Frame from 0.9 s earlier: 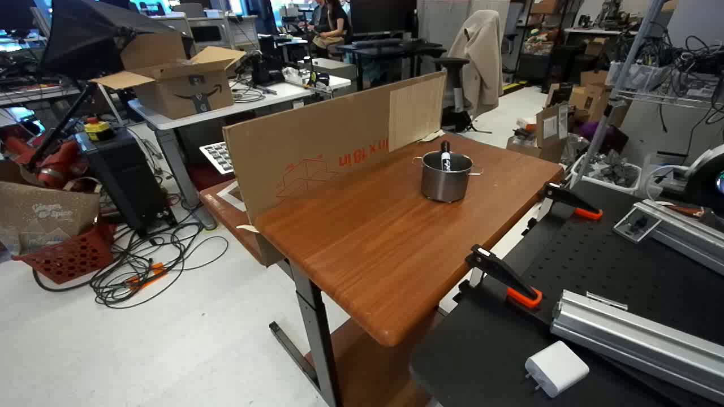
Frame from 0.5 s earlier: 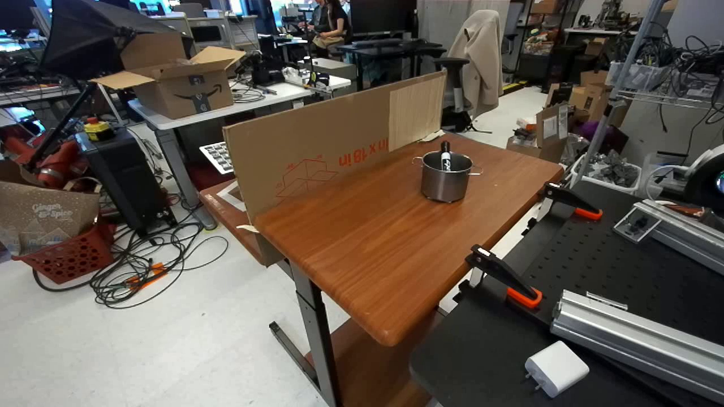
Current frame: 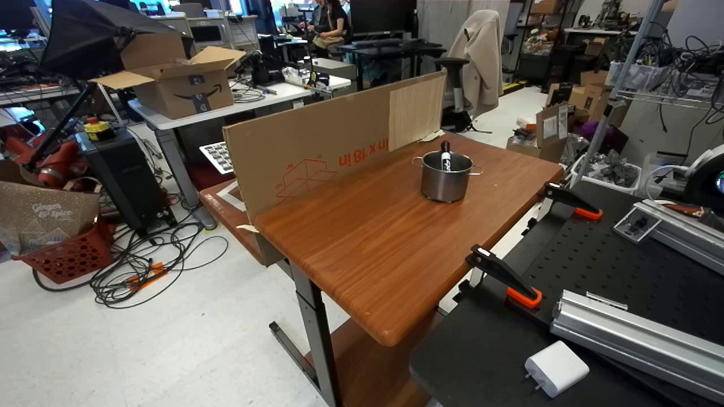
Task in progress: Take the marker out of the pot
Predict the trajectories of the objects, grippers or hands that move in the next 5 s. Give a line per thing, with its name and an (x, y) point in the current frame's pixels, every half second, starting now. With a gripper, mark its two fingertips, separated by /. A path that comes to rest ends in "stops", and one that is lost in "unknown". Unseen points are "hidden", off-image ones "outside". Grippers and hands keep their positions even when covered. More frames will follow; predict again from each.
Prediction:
gripper: outside outside (505, 12)/(473, 12) (474, 62)/(436, 69) (461, 99)/(423, 113) (467, 118)/(428, 132) (465, 132)/(427, 145) (463, 138)/(425, 152) (451, 146)/(429, 153) (445, 149)/(438, 151) (445, 144)/(438, 146)

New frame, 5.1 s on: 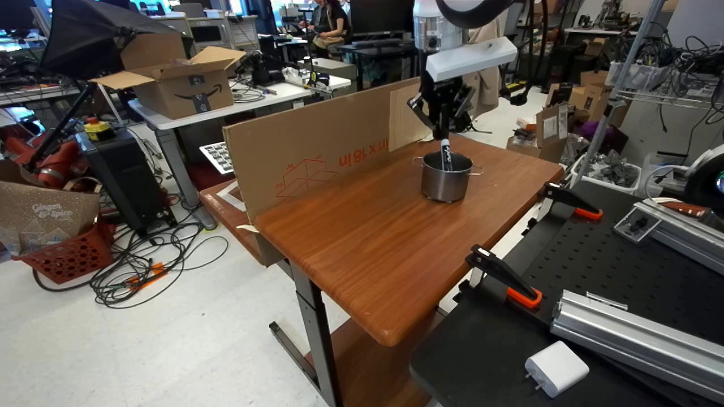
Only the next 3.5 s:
black and white marker: (447, 156) (448, 116) (460, 104) (458, 126) (455, 147) (460, 158) stops
gripper: (444, 135)/(437, 137) (444, 94)/(437, 96) (455, 90)/(449, 91) (453, 119)/(448, 121) (444, 139)/(439, 141) (444, 153)/(440, 155) (449, 150)/(437, 156) (453, 144)/(431, 156)

